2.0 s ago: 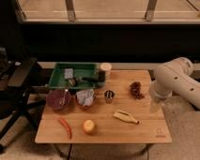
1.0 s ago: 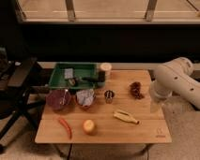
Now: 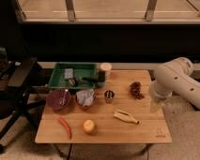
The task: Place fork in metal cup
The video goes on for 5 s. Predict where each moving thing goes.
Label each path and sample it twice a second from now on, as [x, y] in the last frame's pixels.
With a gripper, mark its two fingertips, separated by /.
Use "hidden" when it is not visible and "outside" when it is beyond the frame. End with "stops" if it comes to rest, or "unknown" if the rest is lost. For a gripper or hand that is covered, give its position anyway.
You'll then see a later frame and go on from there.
robot's right gripper: [154, 114]/[149, 95] [154, 113]/[149, 95] [145, 101]/[139, 84] [129, 98]/[127, 83] [127, 99]/[129, 85] [124, 92]/[132, 82] [116, 86]/[124, 76] [116, 86]/[124, 75] [106, 80]/[114, 69] [88, 82]/[97, 71] [79, 85]/[87, 74]

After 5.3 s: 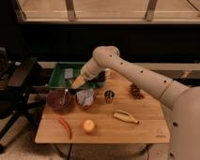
robot's right gripper: [75, 87]/[83, 76] [75, 88]/[83, 77] [64, 88]/[72, 79] [60, 88]/[69, 79] [60, 88]/[70, 79] [65, 88]/[75, 80] [65, 88]/[75, 81] [64, 87]/[70, 83] [65, 86]/[66, 84] [64, 84]/[65, 82] [62, 85]/[65, 83]

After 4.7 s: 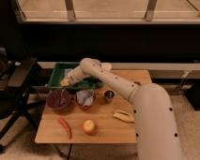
metal fork: [62, 96] [61, 97] [61, 99] [62, 100] [62, 100] [61, 100] [61, 101] [60, 102] [64, 94] [70, 83] [72, 83]
purple bowl: [59, 100] [59, 100] [58, 102] [58, 102] [58, 102] [58, 102] [58, 102] [57, 104] stops
robot's right gripper: [63, 83]/[65, 82] [61, 87]/[66, 83] [59, 92]/[68, 84] [60, 91]/[68, 84] [62, 91]/[71, 83] [62, 92]/[71, 84] [63, 91]/[68, 87] [66, 89]/[66, 89] [68, 82]/[68, 81] [78, 70]/[79, 70] [81, 70]/[81, 69]

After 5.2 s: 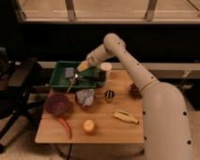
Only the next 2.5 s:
metal fork: [73, 82] [88, 77] [107, 74] [113, 73] [114, 76] [115, 81]
robot's right gripper: [81, 69]/[82, 69] [95, 65]/[96, 65] [116, 63]/[117, 63] [122, 64]/[122, 64] [122, 67]/[123, 67] [122, 71]/[123, 71]

